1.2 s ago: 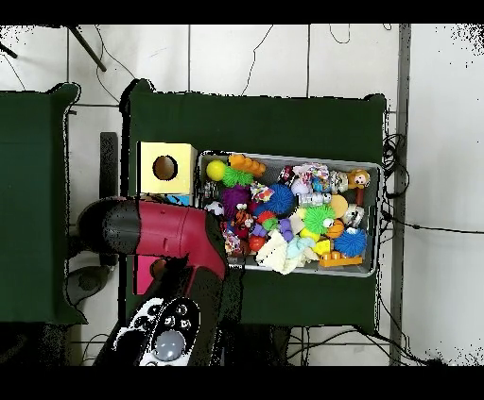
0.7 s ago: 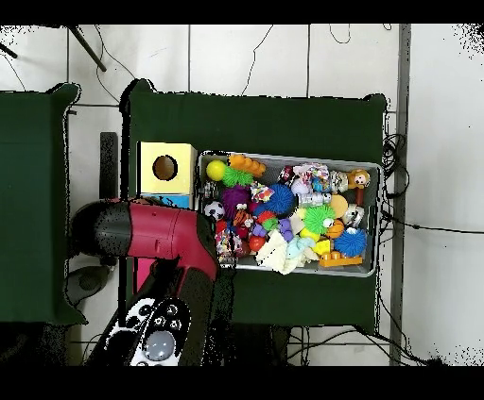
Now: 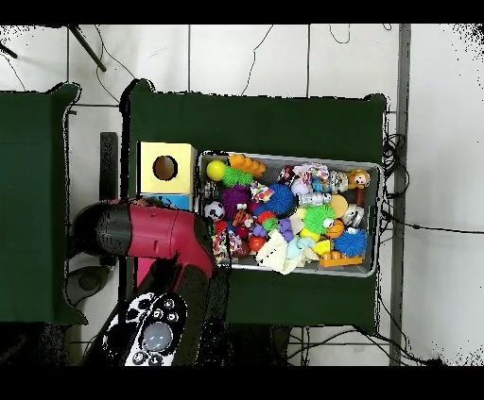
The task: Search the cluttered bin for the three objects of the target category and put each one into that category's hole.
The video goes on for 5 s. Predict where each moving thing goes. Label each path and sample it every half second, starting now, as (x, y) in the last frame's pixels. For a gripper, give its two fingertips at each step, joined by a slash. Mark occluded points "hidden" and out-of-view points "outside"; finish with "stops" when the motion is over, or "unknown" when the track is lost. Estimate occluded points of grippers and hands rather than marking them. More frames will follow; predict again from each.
gripper: (176, 206)/(177, 206) (174, 206)/(175, 206) (174, 206)/(175, 206) (170, 206)/(185, 212) (174, 212)/(188, 217) (174, 211)/(188, 217) (171, 203)/(187, 209) (175, 196)/(191, 204) (170, 191)/(187, 199) (168, 192)/(182, 198) (172, 196)/(172, 196)

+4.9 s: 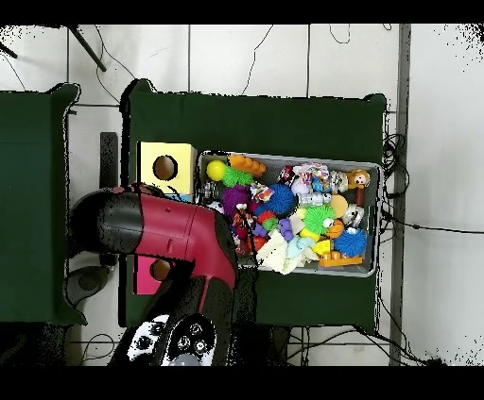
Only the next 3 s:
gripper: (173, 196)/(173, 196) (172, 198)/(172, 198) (176, 202)/(176, 202) (180, 204)/(180, 204) (180, 206)/(180, 206) (179, 207)/(179, 207) (178, 210)/(178, 210)

